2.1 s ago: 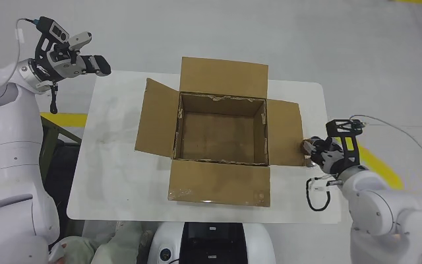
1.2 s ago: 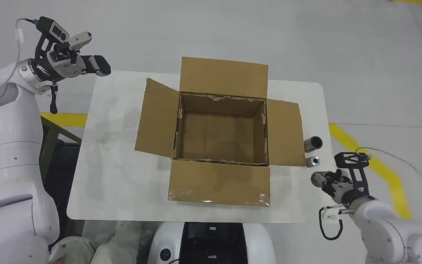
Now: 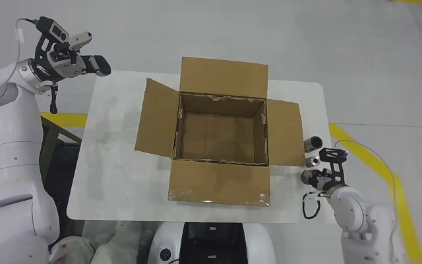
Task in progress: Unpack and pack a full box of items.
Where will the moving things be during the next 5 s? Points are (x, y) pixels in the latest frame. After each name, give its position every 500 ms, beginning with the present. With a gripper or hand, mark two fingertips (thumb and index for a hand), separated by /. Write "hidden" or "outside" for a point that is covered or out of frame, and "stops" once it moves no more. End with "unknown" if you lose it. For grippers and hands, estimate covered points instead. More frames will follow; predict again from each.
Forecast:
short dark metal sleeve: (308, 176) (308, 176) (308, 176) (308, 176) (309, 176) (310, 176) (312, 175) (317, 170) (323, 165) (326, 157) (316, 138)
robot's right gripper: (305, 171)/(319, 173) (306, 170)/(319, 172) (303, 169)/(320, 173) (307, 169)/(346, 178) (305, 176)/(343, 184) (298, 173)/(333, 180) (298, 171)/(324, 176) (306, 172)/(320, 175) (319, 168)/(335, 171) (323, 152)/(341, 155) (311, 132)/(329, 133)

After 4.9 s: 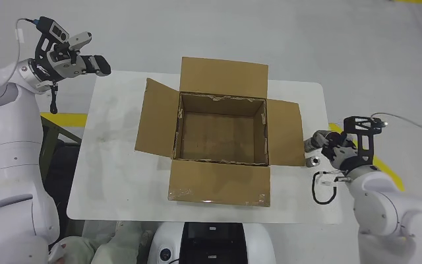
short dark metal sleeve: (323, 139) (290, 136) (261, 135) (259, 135) (254, 134) (226, 128) hidden hidden hidden (202, 133) (202, 133)
robot's right gripper: (317, 135)/(336, 136) (278, 128)/(296, 126) (249, 134)/(266, 129) (249, 134)/(266, 129) (246, 133)/(263, 128) (217, 129)/(232, 120) (196, 129)/(208, 120) (193, 134)/(205, 125) (192, 136)/(205, 128) (189, 134)/(210, 120) (198, 131)/(227, 114)

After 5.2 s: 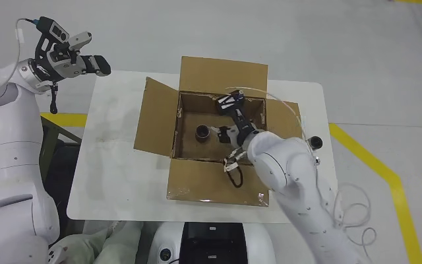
robot's right gripper: (208, 131)/(239, 115) (237, 137)/(271, 125) (273, 141)/(307, 139) (284, 144)/(322, 144) (284, 143)/(323, 144) (304, 145)/(340, 153) (307, 154)/(339, 162) (303, 156)/(332, 164) (303, 154)/(329, 162) (308, 158)/(320, 161) (315, 158)/(324, 160)

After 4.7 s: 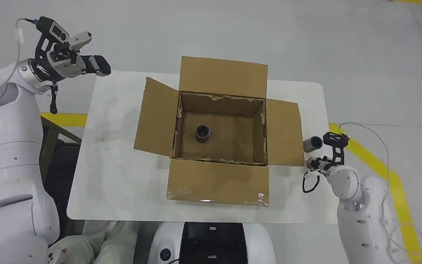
small silver socket: (314, 163) (322, 156) (323, 145) (303, 130) (269, 127) (242, 127) (231, 128) (224, 131) stops
robot's right gripper: (310, 159)/(319, 161) (317, 156)/(327, 158) (325, 140)/(335, 142) (301, 124)/(312, 124) (260, 124)/(270, 122) (235, 123)/(245, 120) (225, 124)/(234, 121) (217, 126)/(226, 123) (218, 129)/(226, 126) (214, 132)/(229, 126) (210, 129)/(235, 120)

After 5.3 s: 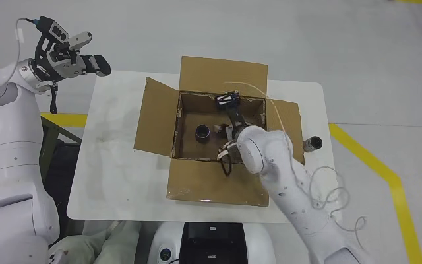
robot's right gripper: (212, 129)/(239, 119) (227, 131)/(257, 121) (260, 127)/(293, 122) (287, 127)/(318, 129) (310, 127)/(335, 133) (312, 128)/(335, 134) (308, 134)/(334, 141) (303, 137)/(327, 146) (303, 138)/(326, 146) (307, 138)/(322, 143) (310, 136)/(324, 141)

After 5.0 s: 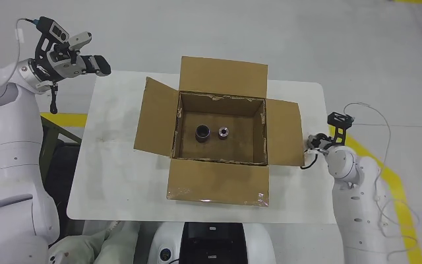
tall gray metal sleeve: (316, 141) (321, 135) (326, 123) (314, 112) (287, 109) (262, 113) (254, 118) (245, 124) (242, 127) stops
robot's right gripper: (310, 136)/(324, 141) (313, 129)/(329, 134) (318, 117)/(335, 121) (304, 107)/(322, 109) (275, 105)/(295, 103) (245, 112)/(264, 106) (232, 118)/(248, 112) (231, 124)/(246, 119) (230, 127)/(245, 123) (231, 128)/(246, 124) (227, 129)/(251, 124)

